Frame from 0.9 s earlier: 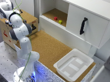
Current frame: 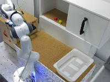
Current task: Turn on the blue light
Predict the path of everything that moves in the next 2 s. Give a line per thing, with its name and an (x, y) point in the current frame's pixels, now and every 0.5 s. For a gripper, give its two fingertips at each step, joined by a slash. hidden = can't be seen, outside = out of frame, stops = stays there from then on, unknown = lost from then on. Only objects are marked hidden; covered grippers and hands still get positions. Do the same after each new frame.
gripper: (11, 19)/(11, 19) (11, 18)/(11, 18) (12, 12)/(10, 13) (16, 10)/(11, 14) (20, 10)/(15, 13)

